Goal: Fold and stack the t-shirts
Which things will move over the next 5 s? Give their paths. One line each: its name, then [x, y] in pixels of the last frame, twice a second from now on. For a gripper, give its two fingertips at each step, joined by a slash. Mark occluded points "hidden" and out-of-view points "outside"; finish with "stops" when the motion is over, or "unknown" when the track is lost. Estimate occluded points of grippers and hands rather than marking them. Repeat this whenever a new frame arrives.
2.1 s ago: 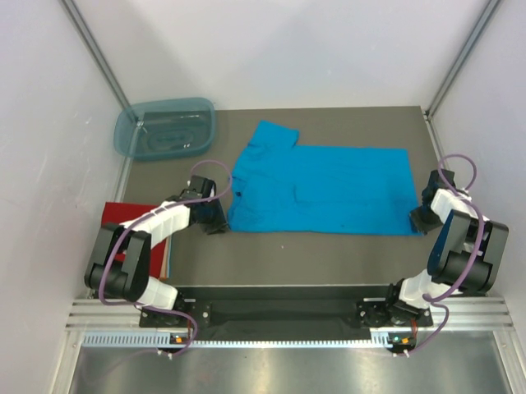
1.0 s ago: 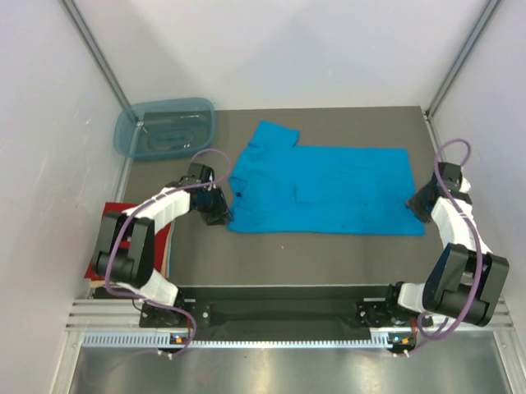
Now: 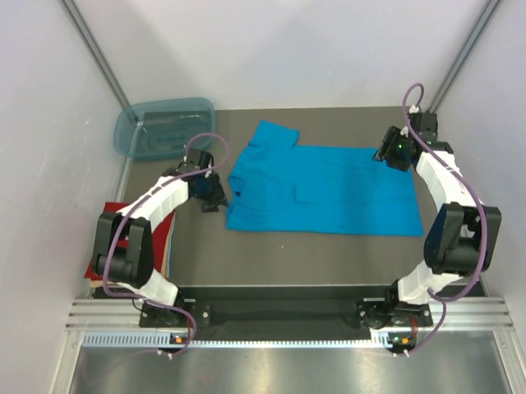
blue t-shirt: [321, 186] [321, 186] [321, 186] [321, 186] [321, 186] [321, 186] [321, 186] [321, 189] [321, 192] [321, 195] [321, 198]
robot's left gripper: [218, 210]/[228, 205] [230, 152]/[240, 148] [224, 196]/[236, 192] [227, 223]/[240, 218] [224, 225]/[237, 218] [225, 232]/[236, 226] [225, 230]/[230, 228] [227, 228]/[231, 226] [228, 223]/[228, 223] [226, 234]/[226, 234] [215, 237]/[226, 234]
robot's right gripper: [374, 158]/[386, 164] [379, 141]/[392, 146] [404, 178]/[413, 185] [417, 219]/[425, 228] [416, 226]/[423, 235] [420, 228]/[421, 229] [420, 229]/[421, 229] [420, 229]/[421, 229] [421, 234]/[421, 234] [420, 245]/[420, 245] [422, 243]/[427, 249]

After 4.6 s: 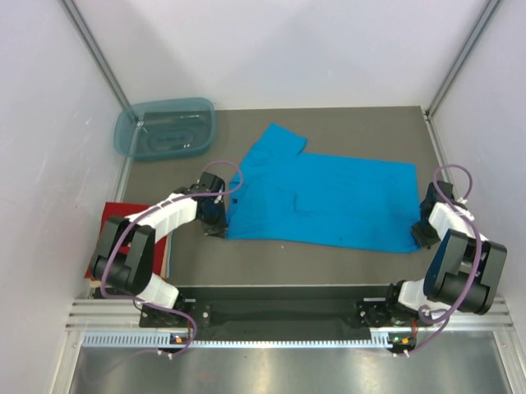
blue t-shirt: [321, 196] [321, 198] [321, 199] [321, 199] [321, 199] [321, 199] [321, 199] [322, 200] [323, 202] [323, 208] [323, 213]
robot's left gripper: [225, 236]/[225, 236] [219, 212]/[235, 208] [239, 147]/[254, 144] [244, 143]/[258, 142] [250, 144]/[262, 142] [259, 144]/[260, 144] [261, 144]/[261, 144] [260, 135]/[260, 135] [252, 143]/[252, 143] [246, 167]/[246, 167] [240, 178]/[240, 178]
robot's right gripper: [421, 247]/[421, 247] [424, 229]/[431, 238] [417, 171]/[430, 180] [422, 156]/[432, 161] [407, 165]/[416, 168] [411, 167]/[413, 168] [415, 168]/[415, 168] [417, 162]/[417, 162] [424, 165]/[424, 165] [424, 184]/[424, 184] [425, 201]/[425, 201]

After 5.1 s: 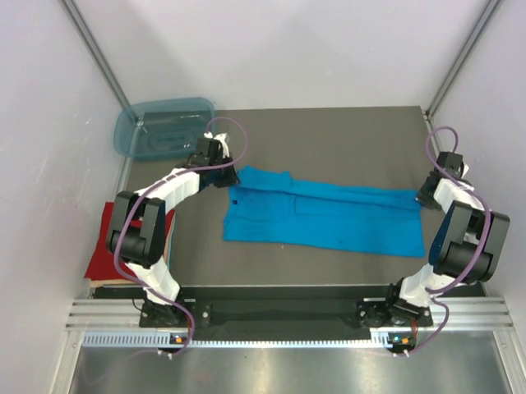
robot's left gripper: [239, 182]/[239, 182] [237, 176]/[247, 173] [242, 178]/[251, 175] [242, 182]/[251, 179] [228, 175]/[237, 171] [224, 192]/[233, 188] [229, 206]/[238, 201] [223, 201]/[231, 195] [221, 204]/[229, 198] [219, 204]/[228, 199] [221, 210]/[230, 204]
robot's right gripper: [424, 205]/[424, 205] [413, 191]/[420, 196] [307, 175]/[316, 174] [279, 172]/[286, 170] [278, 174]/[278, 174] [278, 208]/[278, 208] [278, 221]/[283, 217] [263, 200]/[274, 192] [262, 196]/[273, 187] [259, 200]/[262, 197] [243, 225]/[248, 220]

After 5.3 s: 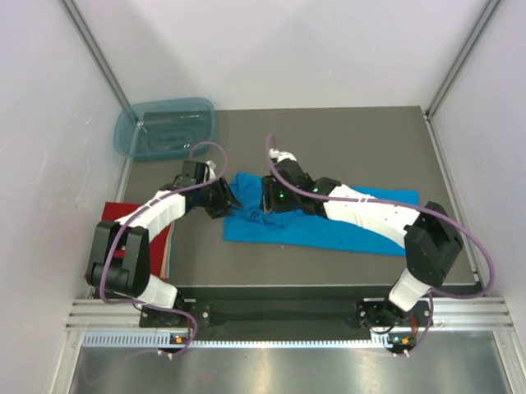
robot's left gripper: [234, 213]/[243, 207] [246, 218]/[254, 212] [244, 218]/[252, 213] [246, 216]/[253, 211] [247, 214]/[255, 209] [247, 214]/[255, 209] [240, 212]/[249, 208] [241, 227]/[248, 223] [245, 219]/[251, 215] [248, 218]/[251, 216] [248, 209]/[248, 209]
robot's right gripper: [262, 207]/[273, 205] [290, 218]/[298, 222] [288, 221]/[295, 225] [286, 221]/[293, 225] [287, 220]/[294, 225] [283, 219]/[290, 224] [289, 223]/[289, 223] [293, 224]/[293, 224] [293, 223]/[293, 223] stops

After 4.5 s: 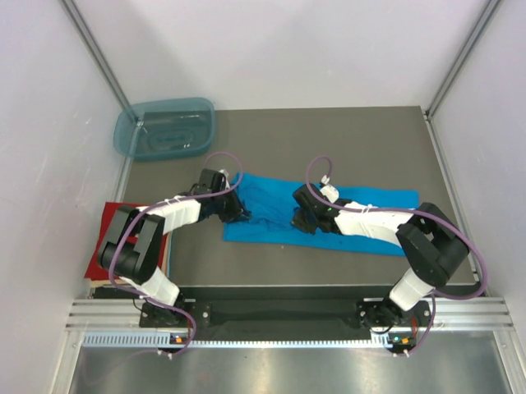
robot's left gripper: [249, 217]/[250, 216] [248, 208]/[248, 208] [242, 222]/[242, 222] [241, 237]/[241, 237] [240, 236]/[240, 236] [239, 236]/[239, 236] [238, 245]/[245, 241] [241, 247]/[249, 243] [246, 246]/[246, 246] [243, 241]/[243, 241] [239, 248]/[246, 244]
robot's right gripper: [293, 223]/[293, 223] [293, 219]/[293, 219] [292, 221]/[292, 221] [295, 228]/[295, 228] [295, 228]/[295, 228] [295, 229]/[295, 229] [293, 234]/[298, 236] [292, 236]/[297, 237] [294, 235]/[294, 235] stops

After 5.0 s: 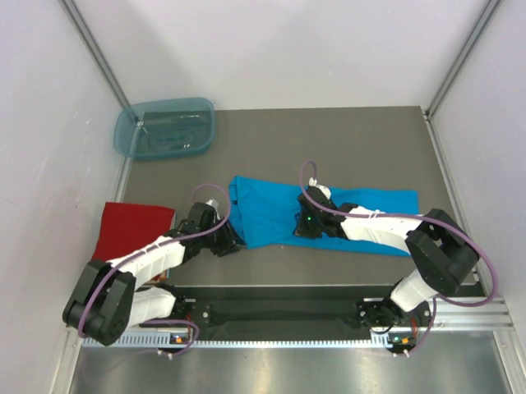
robot's left gripper: [240, 248]/[246, 244] [245, 243]/[247, 242] [246, 239]/[246, 239] [246, 245]/[246, 245] [245, 249]/[245, 249] [250, 230]/[250, 230] [247, 221]/[247, 221] [247, 219]/[247, 219] [238, 201]/[242, 196] [240, 222]/[248, 217] [244, 228]/[252, 223]
robot's right gripper: [295, 233]/[295, 233] [295, 233]/[295, 233] [294, 230]/[294, 230] [297, 232]/[297, 232] [297, 236]/[297, 236] [296, 226]/[296, 226] [293, 221]/[293, 221] [290, 216]/[290, 216] [287, 204]/[292, 206] [289, 213]/[295, 214] [288, 225]/[295, 227]

